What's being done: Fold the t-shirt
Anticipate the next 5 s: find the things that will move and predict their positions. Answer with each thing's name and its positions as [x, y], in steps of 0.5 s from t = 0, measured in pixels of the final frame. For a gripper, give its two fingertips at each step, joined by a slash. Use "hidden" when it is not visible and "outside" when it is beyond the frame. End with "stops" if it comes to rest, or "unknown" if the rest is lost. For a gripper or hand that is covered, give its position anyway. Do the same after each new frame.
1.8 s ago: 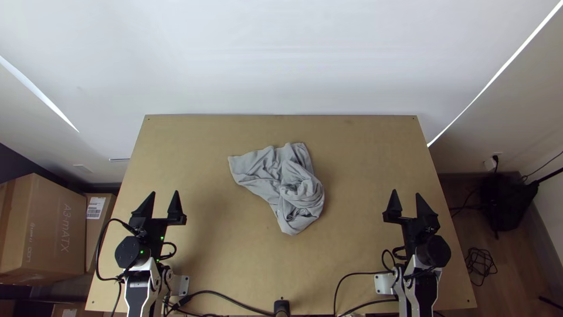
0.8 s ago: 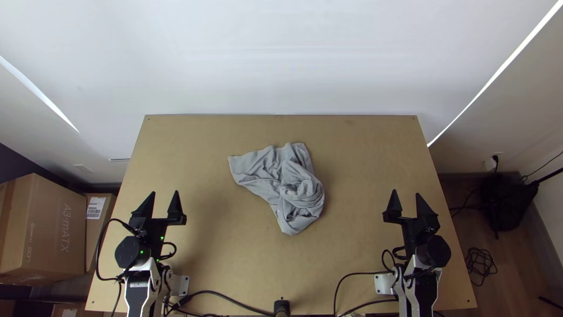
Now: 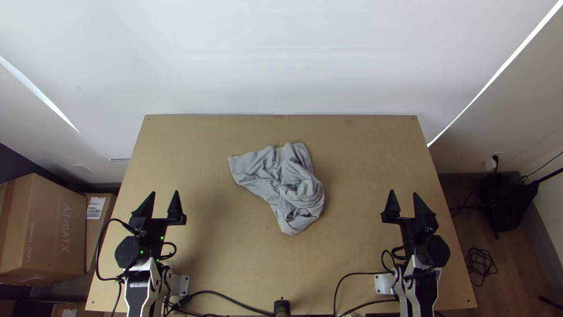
robot's left gripper: [157, 192]/[182, 192] [161, 192]/[186, 193] [161, 192]/[187, 194] [157, 182]/[184, 185] [157, 154]/[184, 154] [176, 157]/[201, 155] [170, 158]/[195, 155] [169, 160]/[194, 156] [167, 161]/[192, 157] [173, 160]/[196, 156] [200, 152]/[221, 149]
robot's right gripper: [390, 189]/[415, 192] [394, 186]/[420, 189] [393, 159]/[423, 159] [366, 126]/[397, 122] [310, 137]/[338, 128] [294, 172]/[320, 171] [290, 202]/[316, 206] [285, 193]/[311, 197] [289, 185]/[313, 190] [294, 183]/[319, 187] [322, 164]/[346, 174]

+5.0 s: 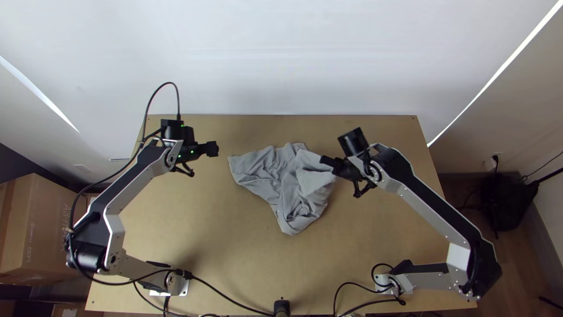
grey t-shirt: [288, 181] [290, 182] [293, 180] [300, 166] [292, 157] [302, 151] [305, 111] [295, 110] [285, 189] [281, 236] [281, 227]
robot's left gripper: [200, 152]/[221, 149] [222, 159]/[241, 159] [227, 161]/[246, 162] [200, 133]/[221, 131] [158, 119]/[182, 114] [153, 127]/[178, 122] [127, 71]/[154, 62] [27, 44]/[64, 29] outside [116, 165]/[146, 159] [161, 160]/[185, 155]
robot's right gripper: [322, 164]/[346, 174] [335, 161]/[359, 172] [343, 156]/[366, 169] [370, 140]/[391, 154] [386, 113]/[405, 129] [393, 109]/[412, 123] [437, 42]/[457, 56] [520, 39]/[542, 48] outside [405, 153]/[422, 154] [356, 153]/[371, 161]

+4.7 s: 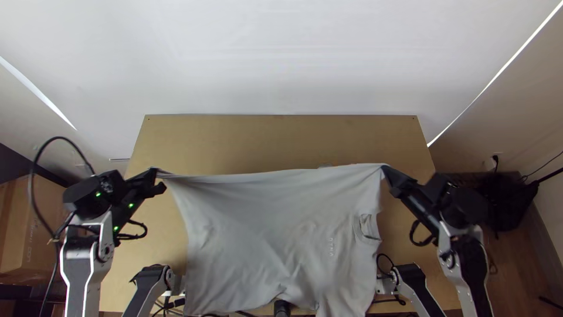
grey t-shirt: [281, 240] [281, 219] [281, 198] [280, 188] stops
robot's left gripper: [144, 172]/[169, 167] [173, 157]/[195, 152] [194, 128]/[194, 128] [186, 117]/[206, 112] [154, 97]/[178, 90] [149, 142]/[173, 135] [150, 152]/[175, 146] [150, 159]/[176, 154] [168, 217]/[190, 227] [174, 242]/[190, 256] [182, 240]/[196, 255]
robot's right gripper: [375, 161]/[391, 165] [351, 143]/[367, 154] [347, 119]/[364, 129] [350, 105]/[366, 116] [380, 120]/[397, 137] [369, 201]/[388, 216] [355, 223]/[375, 234] [349, 226]/[369, 235] stops

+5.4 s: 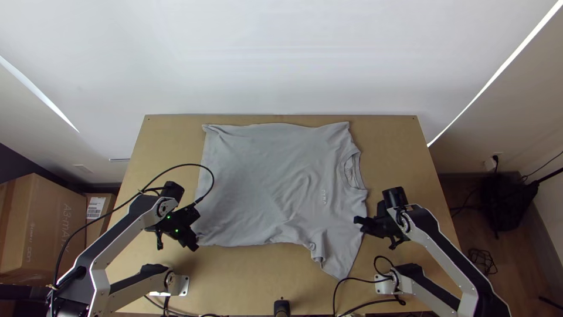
grey t-shirt: [281, 189] [283, 176] [276, 132] [269, 89] [269, 104] [272, 159] [276, 214] [277, 219] [278, 207] [279, 188] [279, 188]
robot's left gripper: [189, 236]/[203, 252] [177, 202]/[196, 210] [161, 133]/[161, 133] [90, 56]/[123, 55] outside [1, 105]/[1, 105] [136, 162]/[161, 160] [176, 151]/[176, 151] [176, 134]/[195, 132] [190, 123]/[190, 123] [178, 124]/[199, 121]
robot's right gripper: [350, 226]/[371, 232] [362, 203]/[383, 210] [367, 127]/[390, 132] [395, 33]/[423, 41] [555, 6]/outside [497, 89]/[522, 91] [364, 154]/[386, 156] [346, 147]/[366, 152] [340, 131]/[358, 137] [340, 117]/[357, 124] [343, 117]/[360, 125]

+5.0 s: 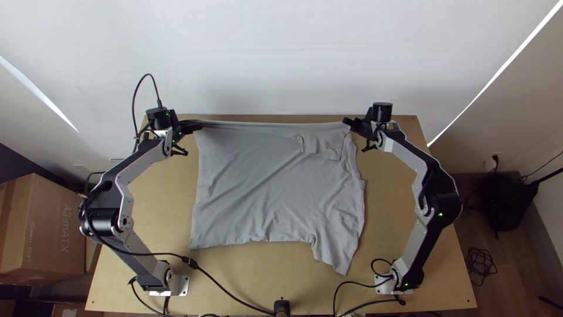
robot's left gripper: [178, 124]/[199, 121] [189, 143]/[189, 143] [189, 157]/[189, 157] [175, 168]/[196, 163] [161, 171]/[182, 165] [153, 167]/[176, 161] [152, 170]/[176, 164] [166, 196]/[190, 196] [171, 240]/[190, 253] [184, 243]/[200, 257] [190, 237]/[206, 251]
robot's right gripper: [343, 117]/[360, 125] [346, 128]/[364, 135] [343, 147]/[362, 153] [351, 154]/[369, 164] [365, 177]/[382, 192] [357, 211]/[375, 225] [352, 220]/[371, 232] [347, 221]/[366, 230] [348, 222]/[367, 231] [347, 223]/[367, 232] [352, 221]/[372, 231]

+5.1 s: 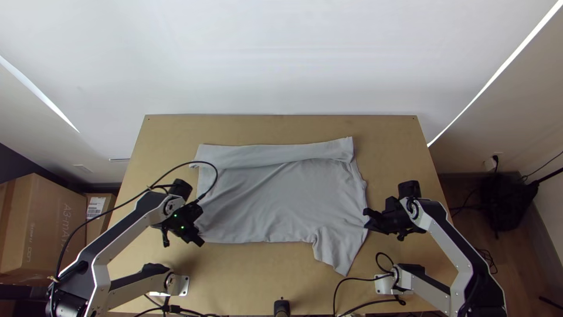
grey t-shirt: [281, 197] [284, 195] [284, 184] [283, 173] [281, 166] [280, 163] [280, 163] [280, 163] [280, 163] [257, 166] [232, 171]
robot's left gripper: [188, 234]/[204, 248] [181, 228]/[198, 240] [182, 201]/[201, 212] [181, 172]/[200, 180] [185, 148]/[203, 153] [189, 150]/[206, 151] [183, 158]/[195, 153] [188, 166]/[199, 160] [208, 165]/[222, 161] [190, 168]/[205, 165] [140, 184]/[156, 177]
robot's right gripper: [355, 221]/[374, 231] [362, 212]/[380, 222] [358, 191]/[377, 199] [349, 166]/[368, 173] [344, 140]/[362, 148] [340, 134]/[357, 143] [358, 127]/[370, 141] [369, 117]/[374, 137] [362, 118]/[368, 137] [361, 122]/[367, 140] [357, 127]/[363, 145]

